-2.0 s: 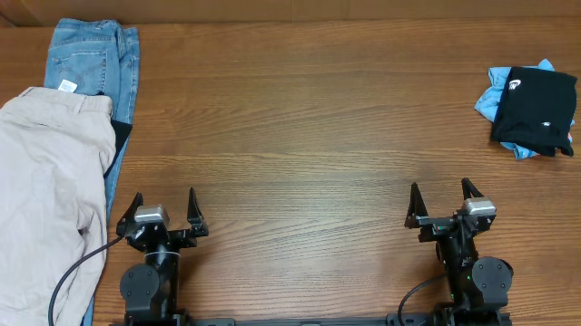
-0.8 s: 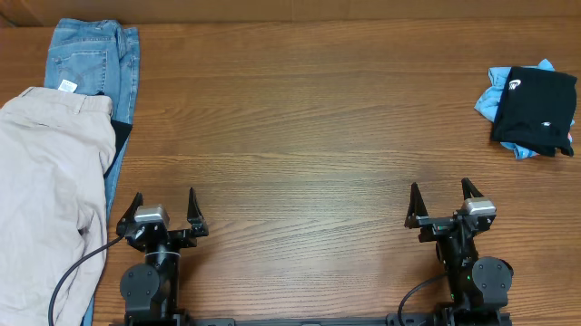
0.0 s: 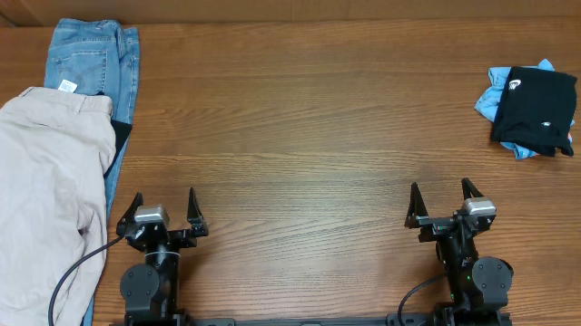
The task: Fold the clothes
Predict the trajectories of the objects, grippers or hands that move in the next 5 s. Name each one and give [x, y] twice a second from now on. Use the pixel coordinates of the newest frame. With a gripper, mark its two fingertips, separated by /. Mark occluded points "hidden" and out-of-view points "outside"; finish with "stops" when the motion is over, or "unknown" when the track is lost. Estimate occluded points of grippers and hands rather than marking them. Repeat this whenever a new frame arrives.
beige shorts: [47, 204] [47, 204] [47, 204] [47, 204] [47, 204] [47, 204] [47, 204] [47, 204] [46, 202] [53, 165] [114, 185]
robot's left gripper: [141, 195]/[190, 189] [141, 195]/[190, 189] [141, 199]/[189, 191] [127, 182]/[180, 173] [113, 163]/[167, 150] outside/[41, 113] outside/[14, 141] [19, 167]/[42, 138] [37, 131]/[37, 131] [83, 74]/[83, 73] [239, 106]/[239, 106]
robot's right gripper: [414, 184]/[462, 180] [414, 184]/[462, 180] [411, 188]/[457, 186] [419, 160]/[467, 161] [413, 150]/[460, 154] [415, 153]/[462, 157] stops

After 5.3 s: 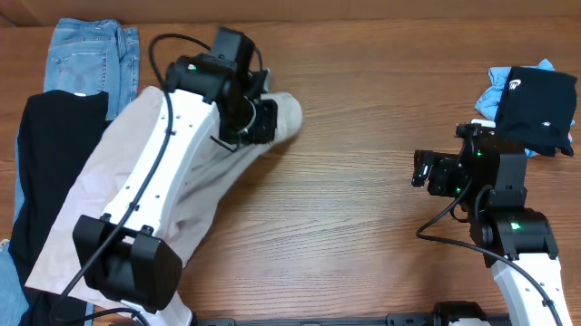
beige shorts: [151, 197] [172, 195] [179, 193] [182, 168] [187, 128] [192, 89] [193, 84] [193, 84] [193, 84] [191, 94] [190, 105]
robot's left gripper: [272, 138]/[272, 138] [268, 148]/[287, 147] [168, 92]/[202, 84] [140, 101]/[174, 96] [165, 109]/[165, 109] outside [156, 46]/[198, 47] [191, 77]/[231, 77] [217, 77]/[238, 81] [230, 93]/[230, 93] [225, 184]/[225, 184]

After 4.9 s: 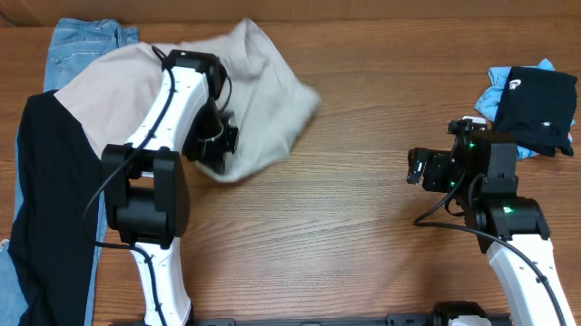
beige shorts: [189, 102] [197, 117] [200, 118] [200, 118] [200, 118] [200, 118] [239, 120] [289, 131] [289, 131] [290, 132] [299, 133]
robot's left gripper: [222, 175]/[222, 175] [235, 186]/[235, 186] [241, 185]/[241, 185] [241, 184]/[242, 184] [241, 184]/[242, 184] [239, 184]/[244, 183] [236, 186]/[251, 185] [238, 148]/[264, 143] [246, 141]/[272, 136] [252, 151]/[252, 151] [224, 189]/[224, 189]
robot's right gripper: [409, 154]/[455, 158] [403, 153]/[448, 156] [357, 133]/[398, 132] [314, 132]/[350, 131] [314, 139]/[350, 141] [331, 141]/[333, 142] [381, 119]/[383, 119] [425, 123]/[428, 123] stops

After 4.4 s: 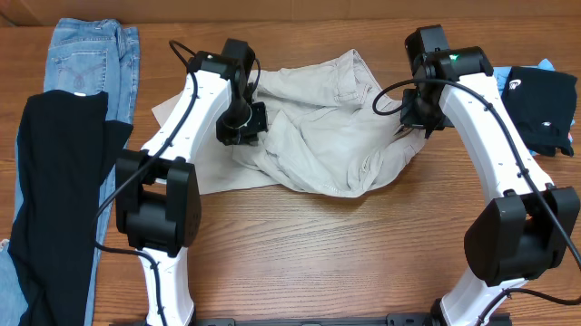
beige shorts: [289, 131] [297, 133] [306, 134] [311, 135] [307, 134] [306, 136] [303, 141] [305, 154] [310, 160] stops
robot's left gripper: [255, 145]/[255, 145] [227, 186]/[227, 186] [215, 224]/[215, 224] [237, 166]/[264, 161] [256, 181]/[275, 176] [255, 201]/[256, 201] [256, 251]/[257, 251] [241, 246]/[258, 245] [212, 168]/[249, 159] [195, 146]/[227, 131] [196, 148]/[227, 133]
robot's right gripper: [426, 122]/[428, 123] [426, 122]/[428, 122] [439, 123]/[442, 124] [441, 124]/[443, 124] [441, 124]/[443, 124] [441, 124]/[443, 125] [441, 128]/[444, 129] [436, 145]/[456, 147] [400, 93]/[426, 92] [359, 105]/[379, 99] [367, 49]/[367, 49]

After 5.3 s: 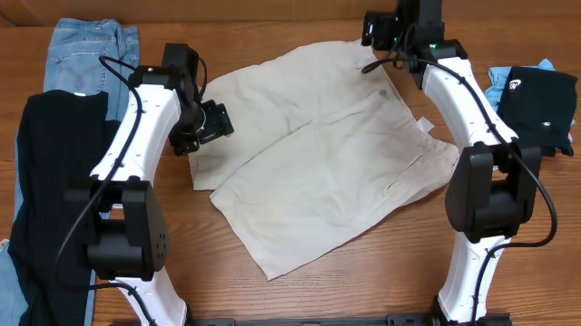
beige shorts: [315, 153] [315, 153] [315, 153] [315, 153] [271, 136] [258, 133] stops
robot's left gripper: [196, 149]/[228, 134] [191, 159]/[223, 146] [187, 176]/[215, 163] [202, 163]/[202, 163] [153, 96]/[153, 96] [150, 125]/[174, 111] [164, 154]/[189, 141] [186, 176]/[214, 168] [198, 198]/[226, 193] [188, 222]/[224, 207] [181, 239]/[212, 219]
robot's right gripper: [367, 23]/[406, 24] [439, 49]/[487, 58] [457, 72]/[507, 83] [459, 76]/[509, 87] [465, 75]/[518, 87] [459, 84]/[511, 96] [455, 100]/[508, 115] [462, 108]/[511, 129] [454, 148]/[495, 173] [425, 162]/[463, 181] [417, 159]/[457, 175]

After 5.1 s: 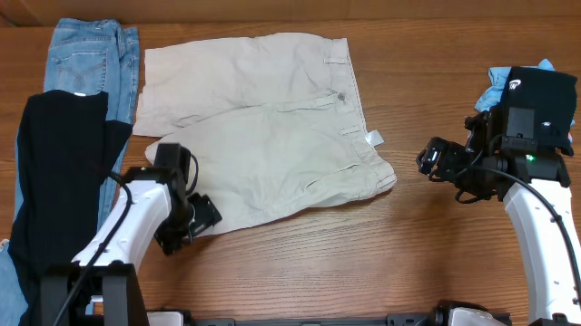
beige shorts: [258, 133] [258, 132] [253, 133] [244, 139] [244, 139] [244, 139] [250, 146] [256, 152] [261, 158] stops
robot's left gripper: [181, 248]/[212, 227] [183, 246]/[209, 226] [182, 244]/[182, 244] [166, 239]/[167, 238] [169, 243]/[171, 242] [169, 244]/[172, 242] [169, 244]/[172, 242] [169, 247]/[172, 245] [169, 249]/[172, 247] [183, 239]/[194, 233] [166, 254]/[185, 241]
robot's right gripper: [417, 159]/[457, 176] [418, 161]/[458, 177] [419, 162]/[459, 179] [375, 182]/[413, 188] [352, 187]/[381, 191] [354, 192]/[371, 195] [347, 200]/[353, 200] [387, 203]/[387, 203] [389, 232]/[401, 233] [385, 215]/[399, 218] [379, 217]/[396, 220]

